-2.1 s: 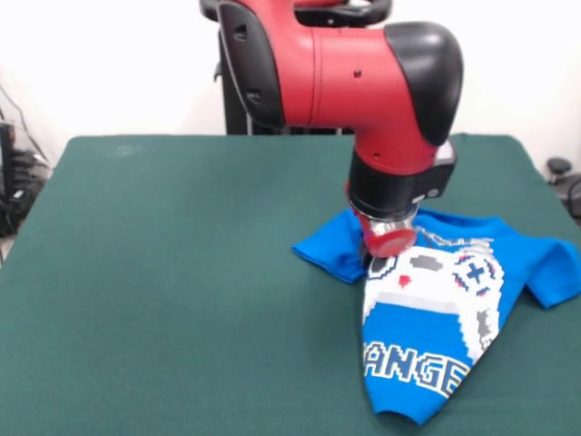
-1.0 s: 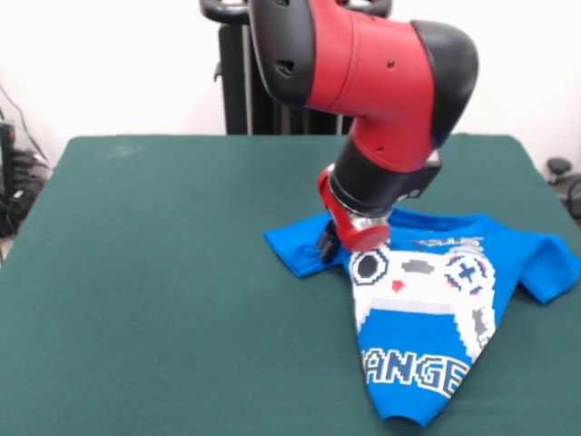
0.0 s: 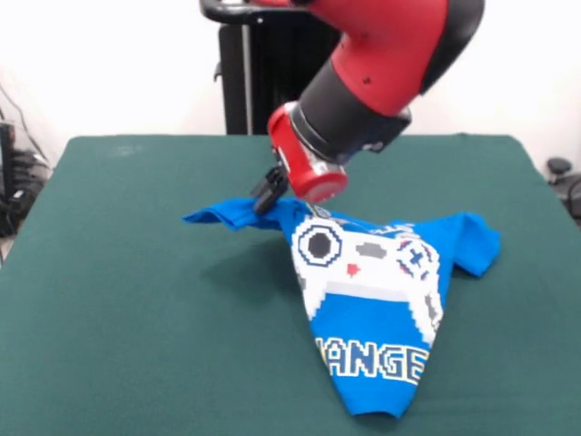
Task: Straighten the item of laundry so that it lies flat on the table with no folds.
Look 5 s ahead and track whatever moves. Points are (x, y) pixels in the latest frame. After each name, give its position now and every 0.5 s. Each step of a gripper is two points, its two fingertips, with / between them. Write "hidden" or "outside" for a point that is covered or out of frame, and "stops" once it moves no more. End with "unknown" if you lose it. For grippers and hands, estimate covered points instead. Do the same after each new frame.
blue printed T-shirt: (370, 287) (327, 280) (287, 275) (257, 274) (249, 275) (231, 272) (231, 272) (231, 272) (233, 269) (238, 262) (252, 254)
gripper: (255, 208)/(255, 208) (220, 188)/(220, 188) (175, 188)/(175, 188) (167, 185)/(167, 185) (148, 195)/(148, 195) (112, 188)/(107, 160) (114, 197)/(113, 171) (160, 240)/(158, 214) (216, 305)/(211, 278) (268, 329)/(264, 300) (320, 315)/(315, 285)

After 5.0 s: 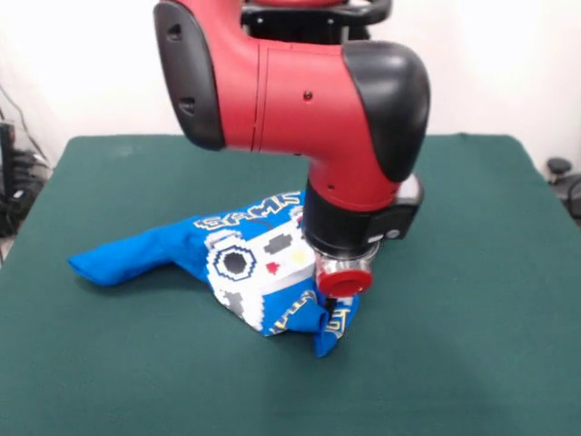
gripper: (320, 315)/(315, 285) (329, 304)/(323, 275) (328, 379)/(307, 353) (332, 419)/(311, 392) (299, 393)/(287, 364) (316, 365)/(309, 333) (340, 374)/(332, 342) (347, 349)/(339, 316) (341, 333)/(334, 300) (328, 332)/(320, 300) (312, 339)/(304, 307)

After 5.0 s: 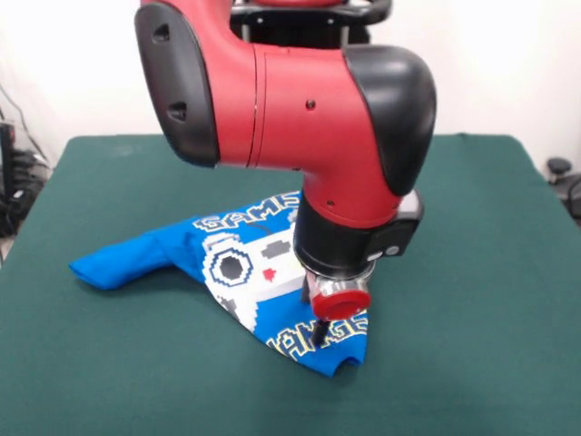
blue printed T-shirt: (253, 260) (252, 262) (255, 268) (255, 269) (256, 267) (257, 266) (255, 265) (251, 260) (244, 264) (238, 267) (236, 265)
gripper: (312, 339)/(304, 307) (309, 349)/(301, 324) (307, 346)/(307, 346) (305, 346)/(305, 346) (312, 337)/(312, 337) (306, 341)/(306, 341) (321, 322)/(321, 322) (311, 289)/(311, 289) (266, 308)/(266, 308) (240, 316)/(240, 316) (224, 300)/(224, 300)

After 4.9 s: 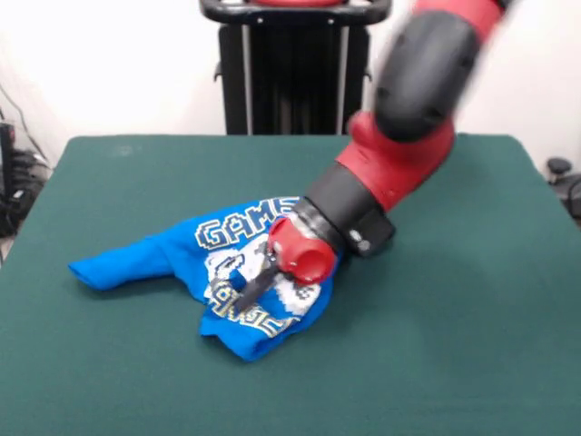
blue printed T-shirt: (238, 264) (231, 263) (237, 257) (244, 253) (247, 248) (249, 236) (251, 222) (257, 207) (261, 202) (261, 223) (259, 232)
gripper: (230, 302)/(230, 302) (173, 274)/(173, 274) (207, 266)/(207, 266) (264, 259)/(264, 259) (294, 222)/(294, 222) (295, 198)/(295, 198) (277, 164)/(277, 164) (288, 144)/(288, 144) (319, 157)/(317, 152) (326, 171)/(313, 153) (335, 181)/(319, 162)

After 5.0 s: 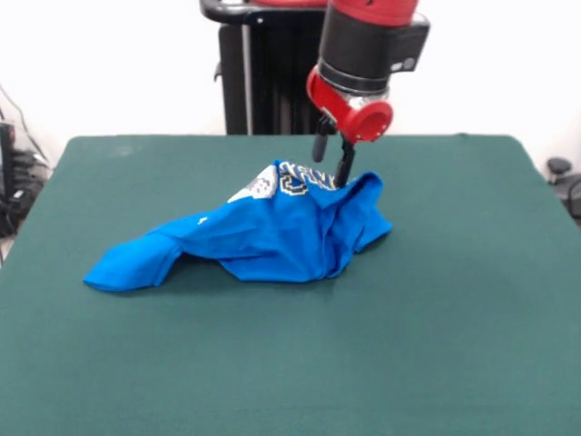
gripper: (335, 181)/(319, 162) (331, 191)/(314, 172) (305, 204)/(291, 183) (271, 251)/(256, 229) (271, 277)/(246, 261) (303, 254)/(273, 242) (304, 242)/(273, 229) (320, 245)/(287, 232) (333, 242)/(299, 229) (342, 234)/(309, 222) (344, 219)/(313, 207)

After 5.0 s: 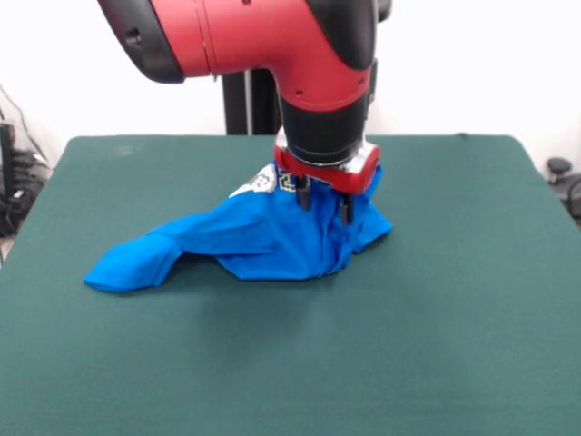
blue printed T-shirt: (259, 229) (259, 228) (250, 223) (252, 219) (260, 222) (259, 237) (256, 258) (254, 286) (252, 300) stops
gripper: (344, 219)/(313, 207) (343, 218)/(315, 206) (317, 212)/(304, 206) (320, 198)/(320, 198) (326, 178)/(326, 178) (298, 195)/(298, 195) (276, 228)/(276, 228) (246, 289)/(246, 289) (250, 351)/(225, 328) (281, 349)/(249, 320) (271, 308)/(239, 276)

